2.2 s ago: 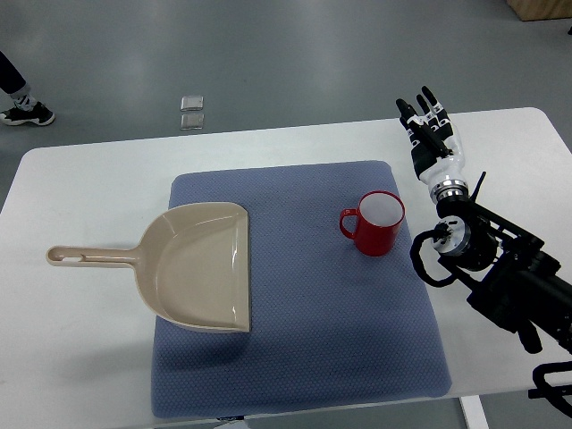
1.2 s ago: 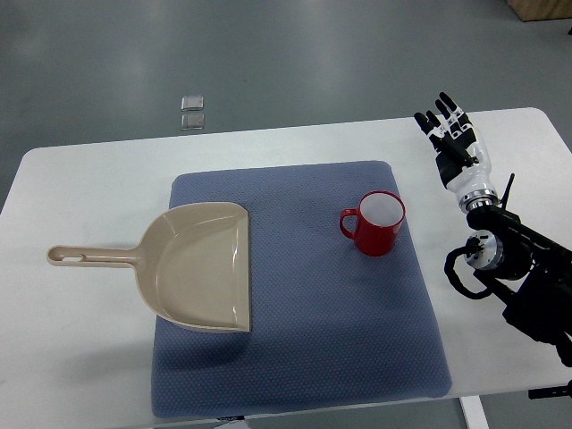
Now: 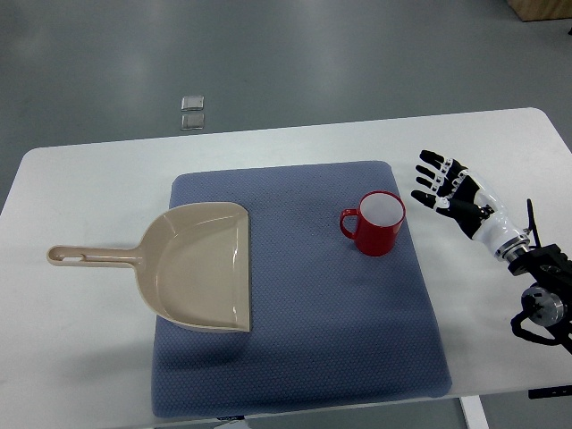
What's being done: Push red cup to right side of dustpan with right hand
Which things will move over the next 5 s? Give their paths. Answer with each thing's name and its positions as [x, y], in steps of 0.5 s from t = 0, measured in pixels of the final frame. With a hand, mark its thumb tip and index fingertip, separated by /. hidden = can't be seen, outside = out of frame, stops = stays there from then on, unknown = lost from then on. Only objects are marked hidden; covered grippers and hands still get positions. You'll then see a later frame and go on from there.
red cup: [375, 223] [375, 223] [375, 223] [375, 223] [375, 223] [375, 223] [375, 223] [375, 223] [374, 223] [368, 223] [361, 224]
right robot hand: [413, 193]/[422, 153] [396, 220]/[399, 173] [393, 219]/[397, 171] [386, 219]/[387, 169] [381, 223]/[384, 172] [376, 228]/[379, 177] [372, 231]/[375, 179] [364, 235]/[369, 183] [356, 239]/[361, 188] [349, 235]/[356, 186] [340, 231]/[347, 182]

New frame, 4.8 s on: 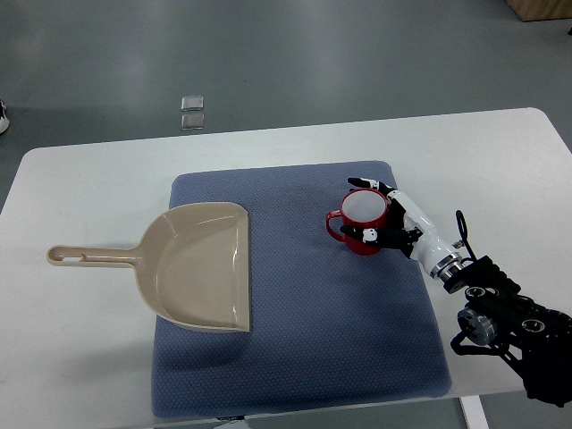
red cup: [360, 223] [361, 225] [349, 229] [339, 232] [327, 237] [314, 242] [303, 246] [290, 251] [284, 255] [281, 258] [276, 260]
right robot hand: [341, 229]/[349, 180] [338, 234]/[346, 185] [326, 239]/[333, 189] [317, 242]/[323, 192] [306, 247]/[310, 197] [293, 254]/[297, 203] [281, 259]/[284, 207] [269, 265]/[272, 212] [263, 270]/[265, 217] [260, 274]/[261, 220] [255, 279]/[255, 223]

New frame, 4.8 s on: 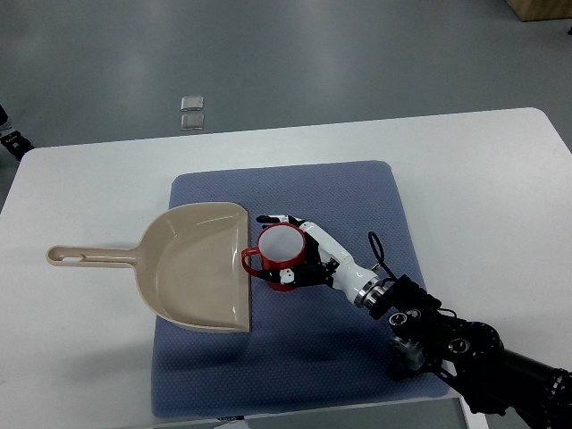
red cup: [279, 257] [272, 265] [265, 267] [265, 268] [264, 266] [264, 264] [264, 263] [264, 265] stops
right robot hand: [256, 273]/[257, 218] [252, 287]/[250, 231] [246, 290]/[242, 232] [245, 288]/[241, 230] [243, 282]/[240, 224] [242, 275]/[240, 218] [241, 269]/[238, 211] [237, 264]/[233, 205] [256, 240]/[256, 185] [286, 208]/[293, 159] [340, 159]/[357, 127]

